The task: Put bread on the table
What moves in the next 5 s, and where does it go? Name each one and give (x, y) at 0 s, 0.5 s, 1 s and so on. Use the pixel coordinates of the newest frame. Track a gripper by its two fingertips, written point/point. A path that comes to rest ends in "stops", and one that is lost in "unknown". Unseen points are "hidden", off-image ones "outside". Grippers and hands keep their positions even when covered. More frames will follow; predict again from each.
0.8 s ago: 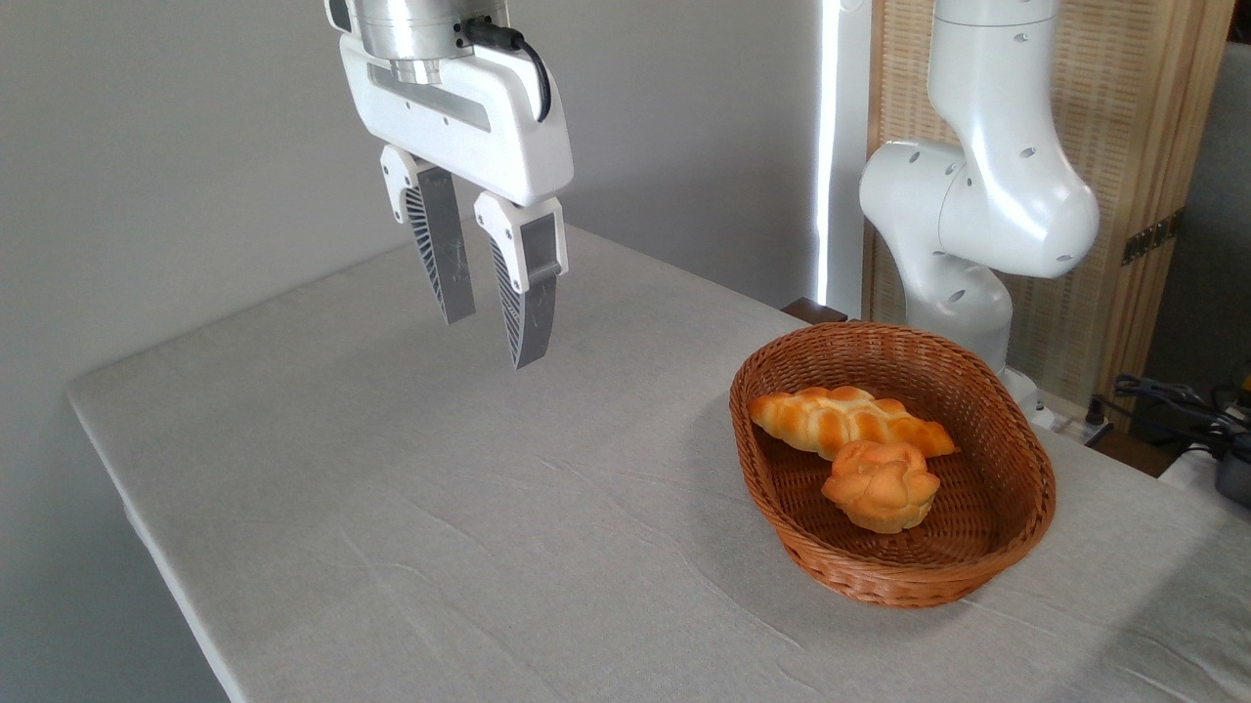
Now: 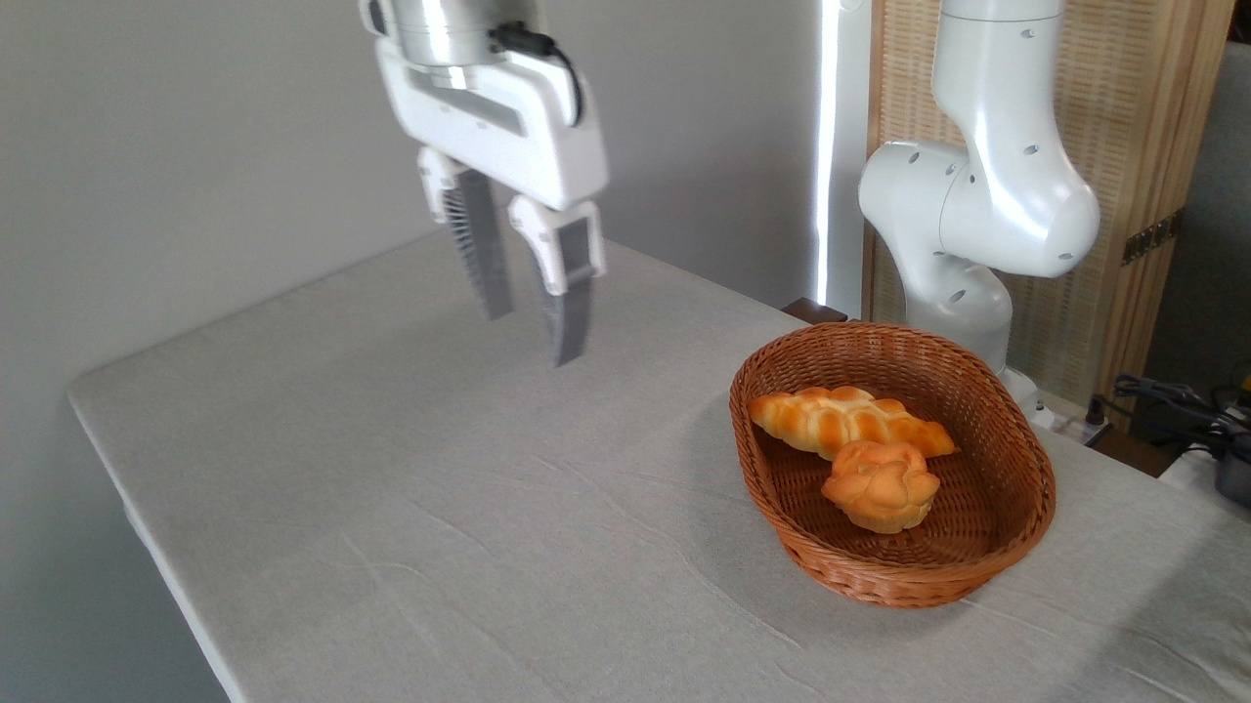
round muffin-shaped bread: (882, 486) (882, 486) (882, 486) (880, 488) (867, 469) (730, 399) (652, 419) (597, 464) (553, 500) stops
robot gripper: (500, 314)/(569, 361) (650, 377)/(722, 423) (800, 440)/(875, 485) (859, 463)/(928, 510) (857, 450)/(895, 474) (728, 382)/(750, 396) (638, 374)/(663, 401) (565, 384)/(596, 429) (502, 384)/(542, 442) (481, 345)/(535, 398) (459, 305)/(528, 353)

